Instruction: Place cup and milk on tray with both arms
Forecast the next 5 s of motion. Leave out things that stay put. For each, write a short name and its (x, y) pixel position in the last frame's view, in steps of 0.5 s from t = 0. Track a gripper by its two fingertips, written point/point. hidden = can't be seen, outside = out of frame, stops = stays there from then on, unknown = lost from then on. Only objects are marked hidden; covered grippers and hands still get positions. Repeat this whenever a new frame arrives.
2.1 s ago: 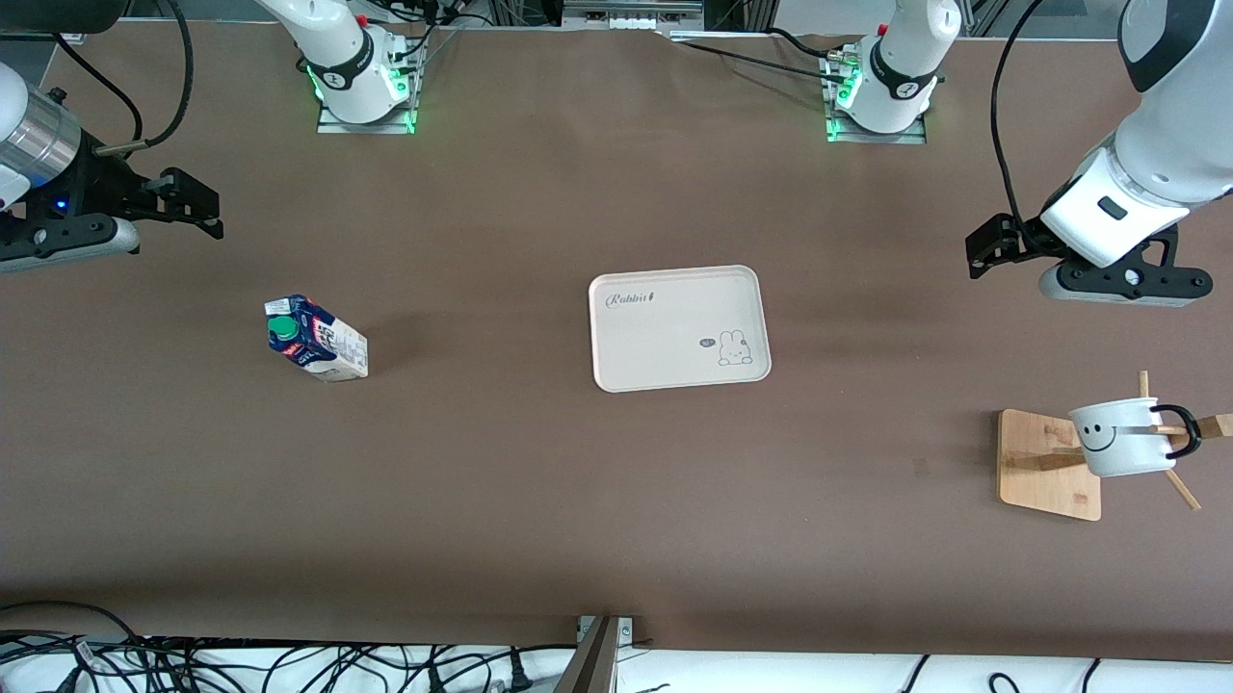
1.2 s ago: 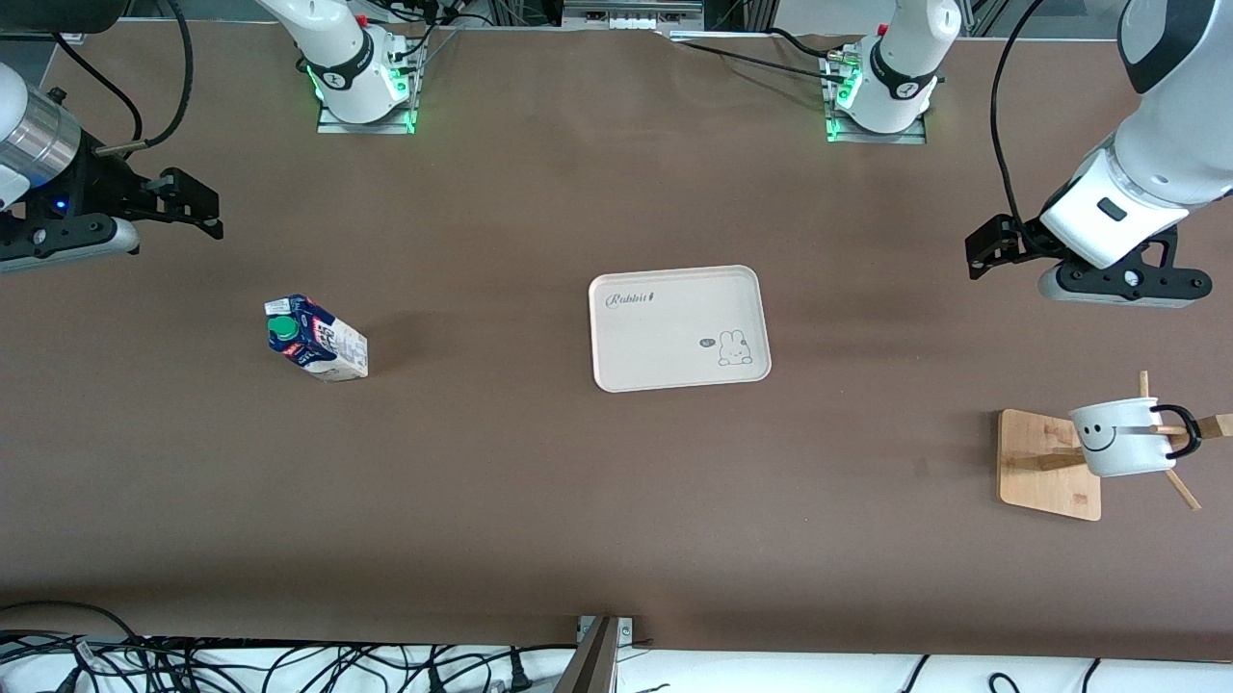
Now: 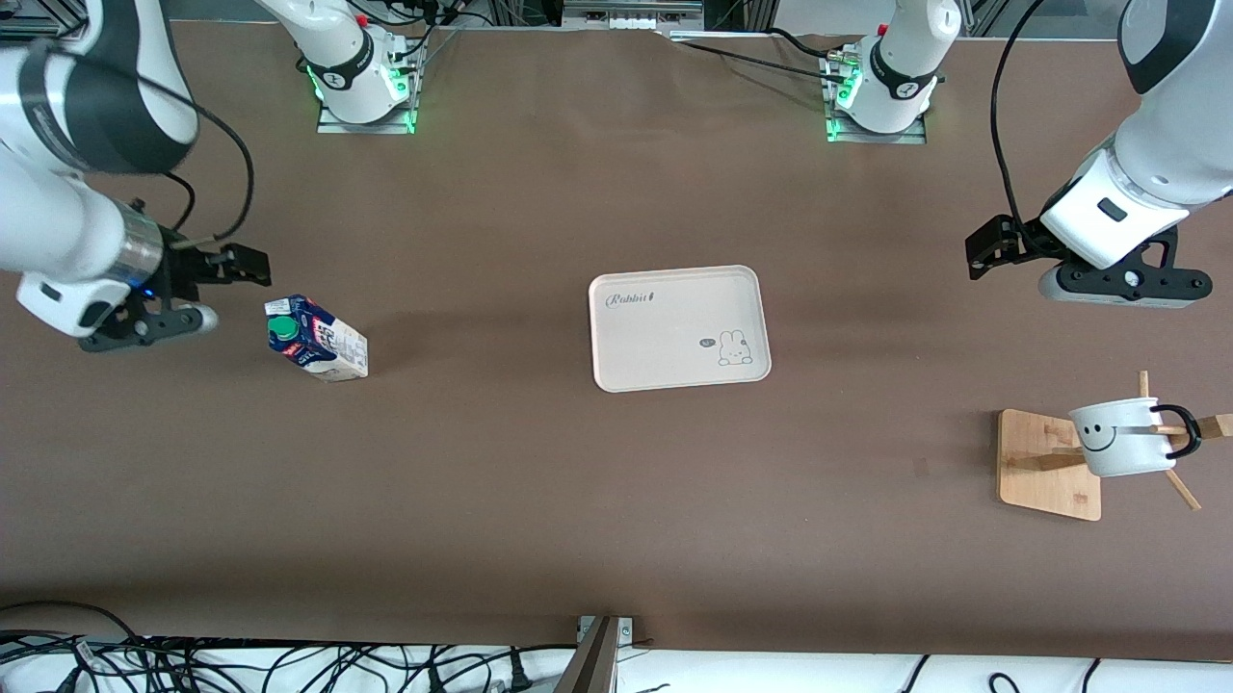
blue and white milk carton: (318, 339) (318, 339) (318, 339) (318, 339) (326, 336) (363, 324) (438, 308) (565, 302) (610, 299) (622, 298) (624, 297)
robot's right gripper: (199, 293)/(265, 279) (244, 332)/(303, 319) (272, 330)/(321, 319) (280, 328)/(315, 321) (293, 323)/(326, 316) (297, 319)/(325, 313) (413, 286)/(442, 283) (552, 280)/(581, 276) (598, 282)/(625, 277) (606, 282)/(635, 277) (585, 289)/(642, 282)

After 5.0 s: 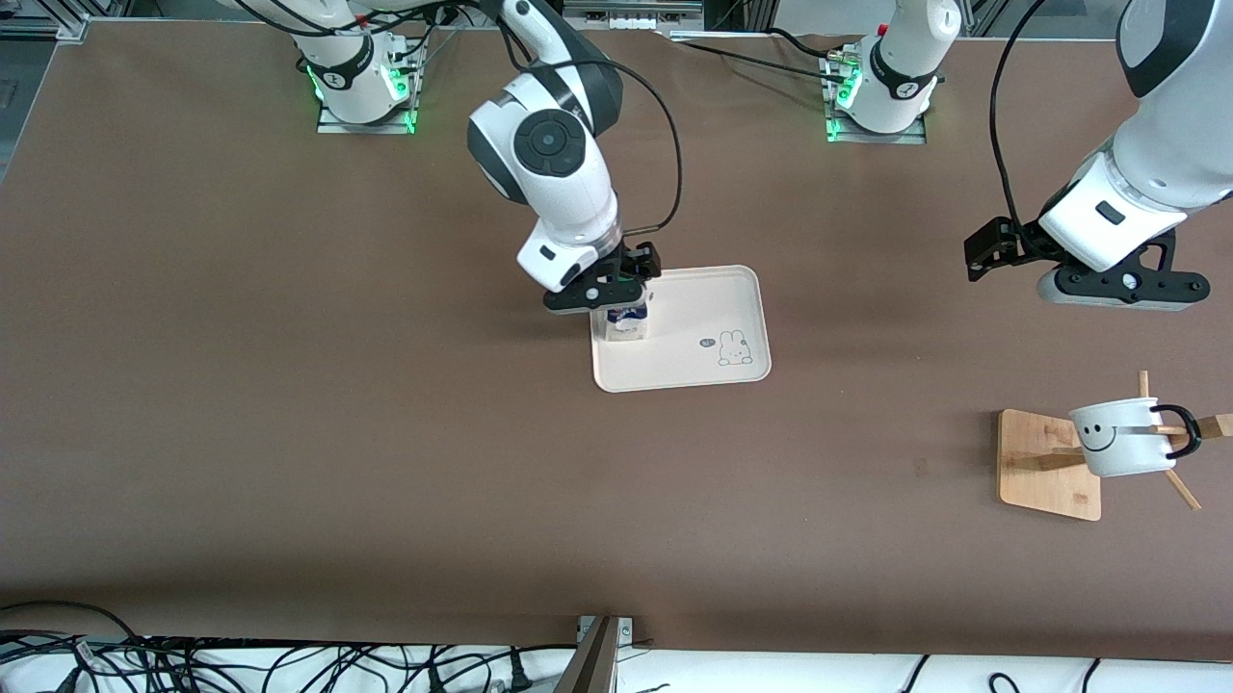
robot's right gripper: (583, 289)/(640, 282) (454, 306)/(519, 308) (309, 286)/(378, 286) (205, 240)/(273, 241) (190, 232)/(261, 228) (180, 238)/(253, 234) (156, 239)/(232, 237) stops

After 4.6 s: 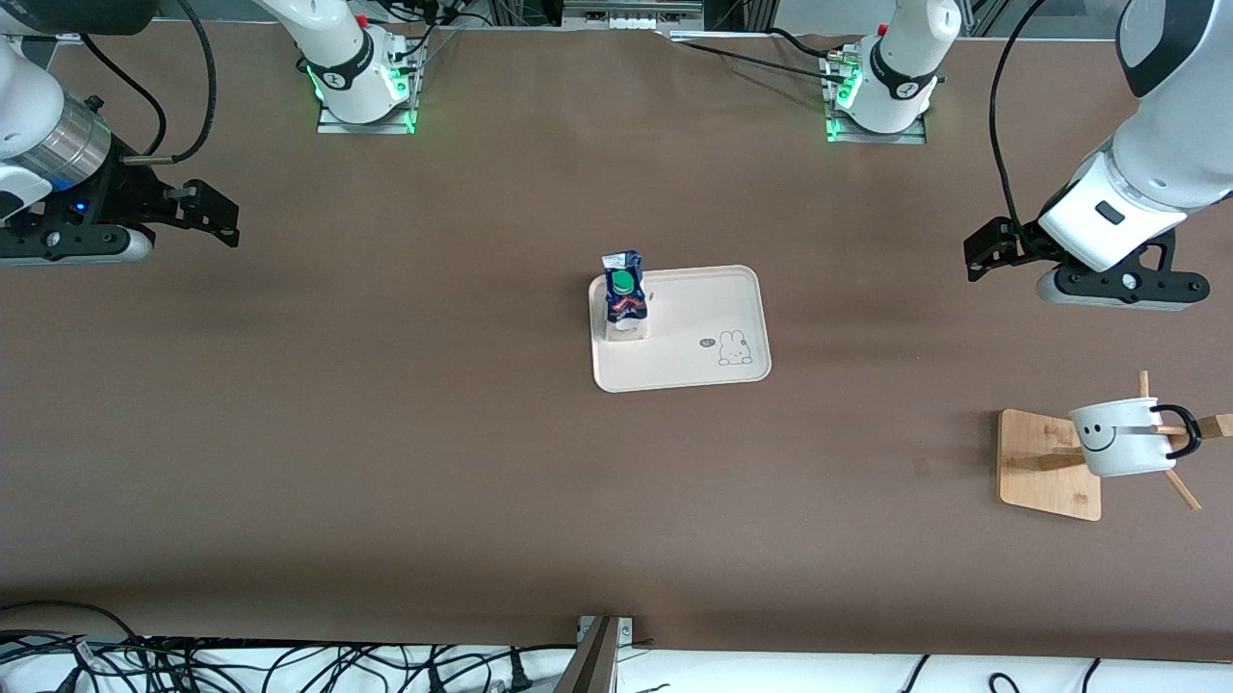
robot's left gripper: (973, 274)/(1050, 279) (973, 274)/(1050, 279) (973, 274)/(1050, 279) (973, 274)/(1050, 279) (973, 274)/(1050, 279) (973, 274)/(1050, 279) (973, 274)/(1050, 279) (983, 306)/(1058, 309) (1023, 384)/(1088, 359) (1051, 411)/(1100, 384) (1063, 424)/(1102, 403)

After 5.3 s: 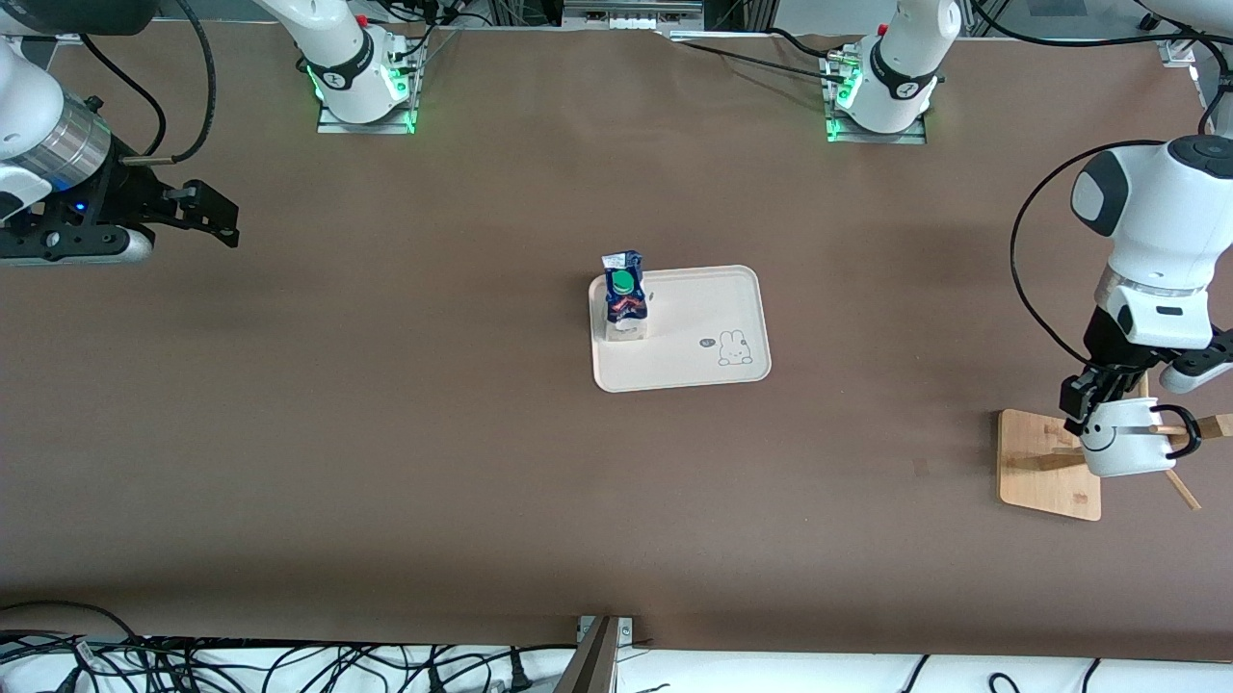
white smiley mug: (1127, 437) (1130, 443) (1109, 446) (1015, 425) (936, 347) (850, 320) hidden (722, 277) (726, 311) (734, 323) (734, 323)
robot's left gripper: (1073, 432)/(1094, 421) (1080, 434)/(1084, 432) (1064, 438)/(1069, 436) (964, 405)/(969, 403) (899, 317)/(905, 315) (813, 283)/(819, 283) (747, 268)/(752, 267) (695, 272)/(700, 271) (698, 300)/(704, 300) (691, 312)/(730, 309) (699, 326)/(753, 320)

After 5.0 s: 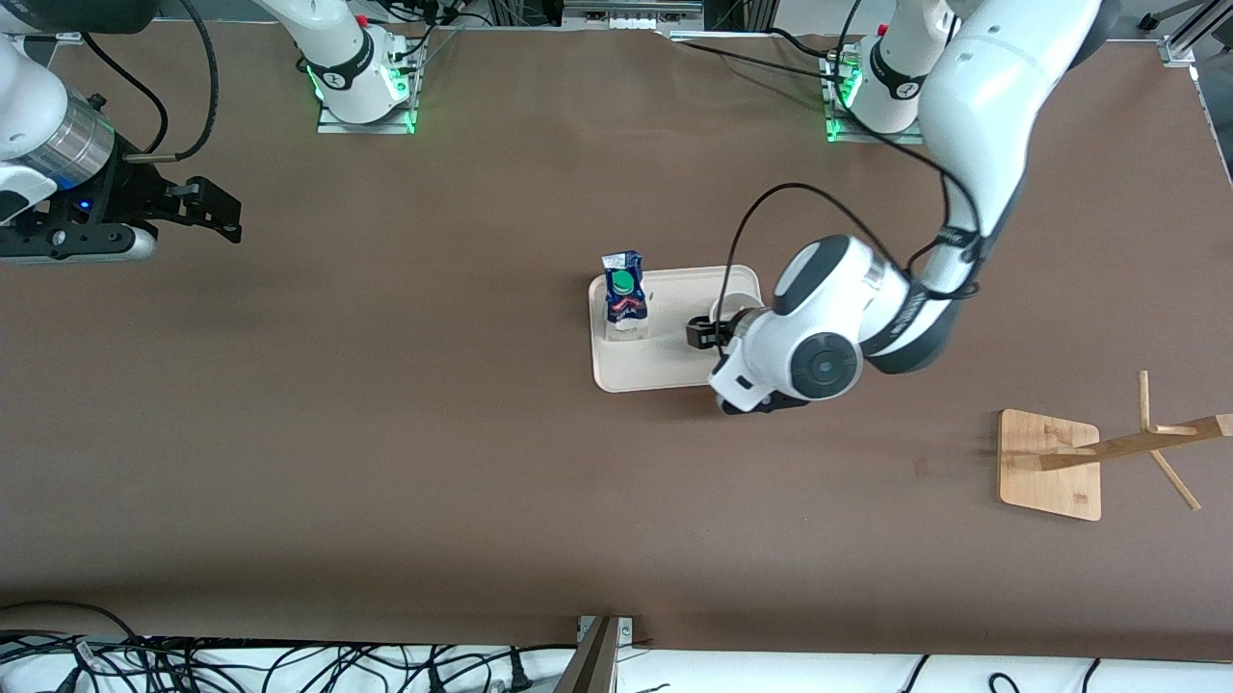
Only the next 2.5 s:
robot's left gripper: (702, 327)/(756, 321) (790, 347)/(855, 343) (901, 350)/(975, 353) (977, 333)/(1054, 340) (1031, 285)/(1108, 283) (1021, 267)/(1095, 263)

